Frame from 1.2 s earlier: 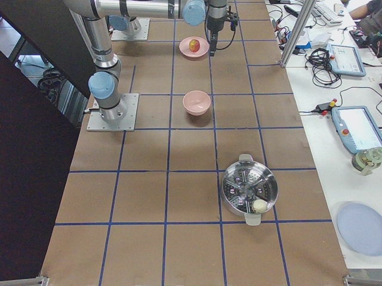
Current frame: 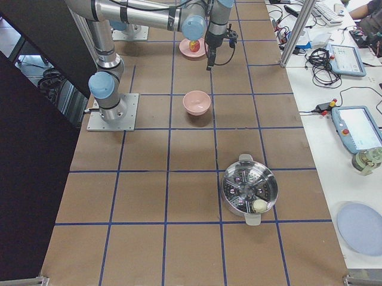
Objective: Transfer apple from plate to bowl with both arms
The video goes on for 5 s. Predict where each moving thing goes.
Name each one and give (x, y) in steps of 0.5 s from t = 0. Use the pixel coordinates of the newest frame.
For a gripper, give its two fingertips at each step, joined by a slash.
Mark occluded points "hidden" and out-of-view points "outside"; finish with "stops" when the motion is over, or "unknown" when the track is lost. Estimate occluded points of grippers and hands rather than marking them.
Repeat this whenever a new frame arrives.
pink bowl: (196, 102) (196, 102) (196, 102) (198, 99) (202, 93) (204, 82) (203, 74) (200, 76) stops
robot's left gripper: outside/(204, 5) (194, 13)/(196, 21) (192, 28)/(194, 37) (191, 36)/(193, 44) (192, 39)/(193, 47) (193, 41)/(193, 48) (196, 37)/(196, 43) (194, 36)/(195, 42) (189, 40)/(192, 46) (195, 53)/(200, 58) (198, 64)/(206, 69)
robot's right gripper: (208, 59)/(208, 70) (204, 88)/(205, 100) (199, 104)/(199, 116) (196, 110)/(196, 117) (200, 108)/(200, 109) (205, 86)/(204, 87) (201, 81)/(200, 81) (198, 80)/(198, 82) (205, 73)/(203, 82) (218, 63)/(216, 75) (220, 65)/(218, 76)

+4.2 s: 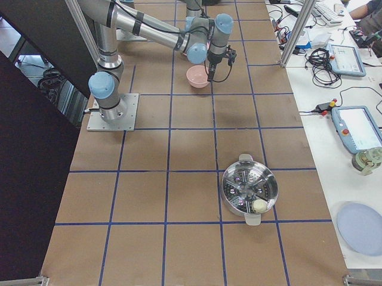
robot's left gripper: (189, 44)/(192, 49) (198, 58)/(204, 63) (197, 67)/(204, 72) (196, 70)/(202, 76) (195, 59)/(203, 67) (200, 26)/(206, 33) outside/(204, 3) outside stops
robot's right gripper: (211, 68)/(209, 80) (220, 63)/(218, 75) stops

